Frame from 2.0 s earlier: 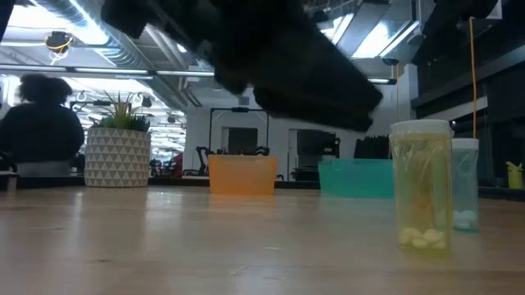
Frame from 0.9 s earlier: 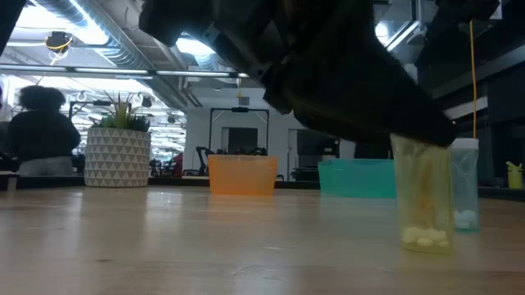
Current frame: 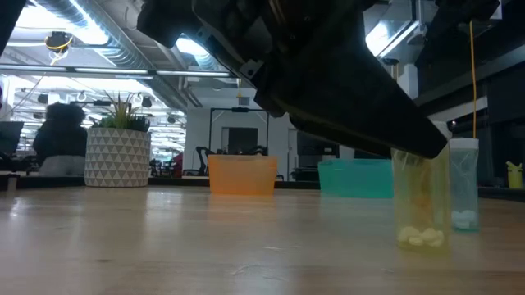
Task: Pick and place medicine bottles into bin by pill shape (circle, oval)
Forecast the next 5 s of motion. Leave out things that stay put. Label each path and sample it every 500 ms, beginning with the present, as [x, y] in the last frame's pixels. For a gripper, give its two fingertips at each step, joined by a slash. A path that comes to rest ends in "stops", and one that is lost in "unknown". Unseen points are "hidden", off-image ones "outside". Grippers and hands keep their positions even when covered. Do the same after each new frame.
yellow translucent pill bottle: [421, 185] [328, 93] [263, 64] [243, 122] [241, 159] hidden hidden hidden hidden hidden hidden
robot's left gripper: [415, 160]/[427, 154] [330, 59]/[327, 52] [258, 52]/[255, 50] [242, 120]/[241, 120] [245, 156]/[245, 156] [248, 167]/[248, 167] [249, 167]/[249, 167] [248, 167]/[249, 167] [256, 130]/[257, 128] [275, 79]/[273, 70] [321, 108]/[326, 97]

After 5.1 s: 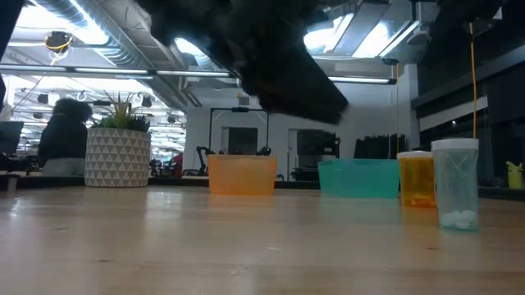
pale blue translucent pill bottle: [456, 184] [456, 184] [456, 184] [455, 184] [439, 178] [359, 153] [279, 127] [228, 135] [222, 145] [230, 166] [231, 167]
robot's left gripper: [337, 122]/[342, 112] [414, 158]/[434, 152] [417, 179]/[444, 175] [441, 162]/[475, 155] [450, 155]/[472, 151] [359, 42]/[364, 37] [252, 67]/[251, 65] [234, 122]/[234, 122] [226, 139]/[226, 139] [234, 159]/[235, 159] [233, 161]/[234, 161]
robot's right gripper: [432, 36]/[422, 66] outside/[418, 25] outside outside outside outside/[426, 0] outside/[417, 7] outside/[415, 9] stops

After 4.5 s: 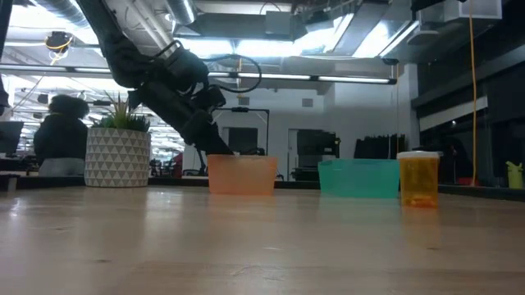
robot's left gripper: [234, 159]/[235, 159] [233, 161]/[234, 161] [233, 162]/[233, 162] [239, 155]/[240, 155] [233, 159]/[235, 159] [235, 160]/[236, 160] [231, 162]/[233, 163] [233, 159]/[236, 160] [248, 141]/[251, 141] [226, 126]/[231, 121] [183, 74]/[185, 65]

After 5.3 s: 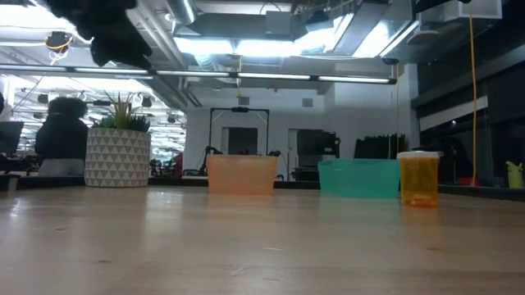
robot's left gripper: [152, 68]/[153, 56] [147, 45]/[141, 30] [143, 60]/[133, 45] [144, 68]/[135, 56] [146, 88]/[140, 79] stops
robot's right gripper: outside/[418, 10] outside/[417, 10] outside/[417, 10] outside/[418, 18] [419, 30]/[421, 49] [458, 71]/[468, 94] [474, 106]/[492, 125] [474, 132]/[484, 145] [468, 153]/[478, 160] [441, 153]/[458, 161] [438, 151]/[454, 160]

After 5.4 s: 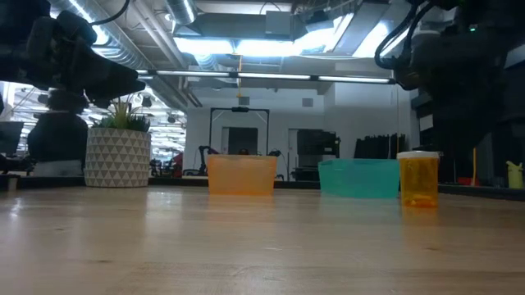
amber pill bottle with white cap: [419, 179] [419, 179] [419, 179] [409, 165] [367, 111] [351, 126] [345, 170] [344, 173] [342, 176] hidden hidden
robot's right gripper: [436, 151]/[455, 161] [414, 172]/[437, 176] [405, 171]/[429, 176] [404, 169]/[418, 172] [353, 92]/[363, 96] [342, 120]/[353, 122] [337, 166]/[348, 164] [332, 167]/[344, 168] [328, 166]/[343, 168] [331, 148]/[346, 150] [370, 93]/[385, 101]

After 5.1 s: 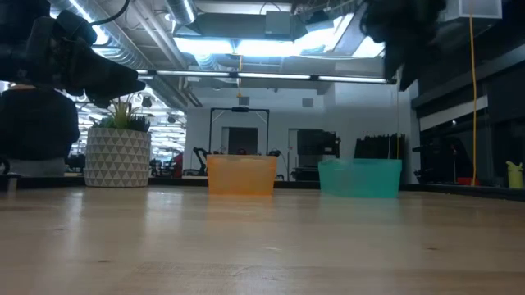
robot's right gripper: [383, 82]/[398, 93] [476, 41]/[488, 61] outside outside outside outside outside outside [513, 94]/outside [377, 96]/[390, 98] [354, 126]/[364, 128]

